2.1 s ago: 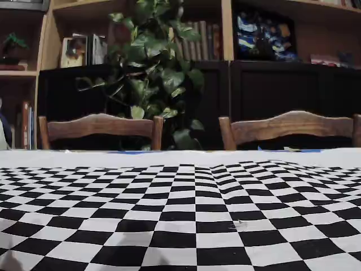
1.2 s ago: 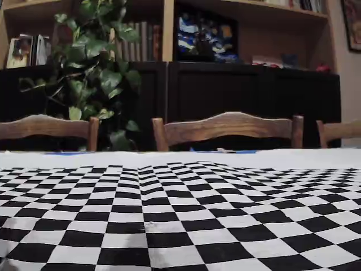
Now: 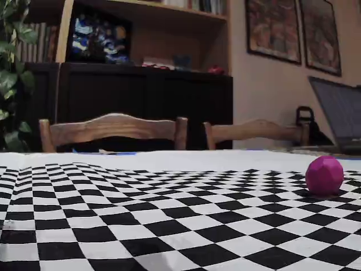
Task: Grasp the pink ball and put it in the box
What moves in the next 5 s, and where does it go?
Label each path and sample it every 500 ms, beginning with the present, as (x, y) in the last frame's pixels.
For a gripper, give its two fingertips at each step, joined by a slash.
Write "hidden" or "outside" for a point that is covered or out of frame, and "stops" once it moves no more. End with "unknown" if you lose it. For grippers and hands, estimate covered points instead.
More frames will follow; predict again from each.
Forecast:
pink faceted ball: (324, 176) (269, 178) (227, 179) (186, 180) (184, 180) (182, 180) (180, 180) (181, 179) (178, 179) (173, 179) (170, 178)
white robot gripper: outside outside outside outside outside outside (83, 43)/(222, 46) (90, 57)/(220, 60) (97, 76)/(218, 80) (104, 97)/(217, 101) (111, 116)/(215, 121)

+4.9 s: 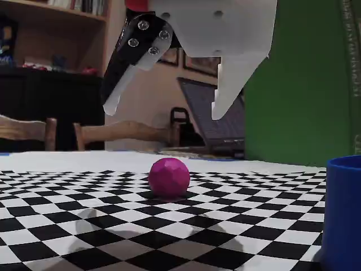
pink faceted ball: (169, 178) (173, 178) (177, 178) (174, 178) (169, 178) (170, 178) (171, 178) (172, 178) (174, 178) (174, 178) (179, 178)
white robot gripper: (110, 113)/(215, 118) (115, 126)/(214, 131) (120, 139)/(213, 144) (123, 149)/(212, 153) (125, 158)/(212, 162) (127, 167)/(211, 171) (128, 172)/(211, 176) (128, 173)/(211, 177) (129, 175)/(211, 179) (129, 177)/(211, 181) (140, 178)/(212, 181)

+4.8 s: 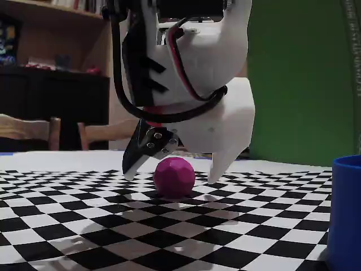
pink faceted ball: (174, 178) (186, 177) (190, 162) (190, 136) (189, 107) (189, 78) (188, 54) (188, 33) (188, 20) (188, 11) (188, 11)
white robot gripper: (129, 179)/(211, 182) (155, 177)/(213, 178) (166, 161)/(213, 161) (166, 136)/(213, 135) (165, 108)/(212, 106) (164, 80)/(212, 79) (163, 56)/(213, 55) (161, 37)/(214, 36) (160, 24)/(215, 23) (158, 16)/(216, 15) (156, 16)/(217, 15)

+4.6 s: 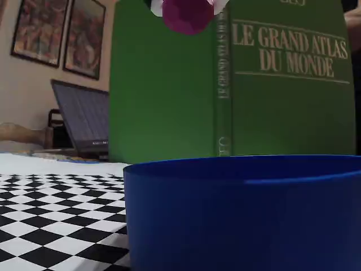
pink faceted ball: (188, 10) (188, 12) (188, 14) (188, 17) (188, 21) (188, 30) (188, 40) (188, 47) (188, 54) (188, 61) (188, 68)
white robot gripper: (158, 15)/(217, 13) (156, 17)/(218, 15) (154, 19)/(219, 17) (152, 22)/(220, 20) (151, 25)/(222, 23) (148, 34)/(224, 32) (146, 45)/(227, 44) (144, 52)/(229, 50) (143, 58)/(231, 56) (141, 65)/(232, 63) (141, 71)/(233, 69)

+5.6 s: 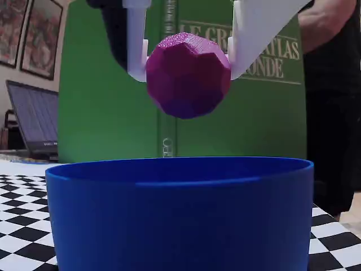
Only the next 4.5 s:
pink faceted ball: (188, 76) (188, 86) (188, 97) hidden hidden hidden hidden hidden hidden hidden
white robot gripper: (140, 79)/(234, 77) (139, 90)/(235, 88) (138, 101)/(236, 99) (126, 92)/(234, 91) (107, 72)/(230, 72) (89, 51)/(226, 52) outside outside outside (202, 54)/(206, 56)

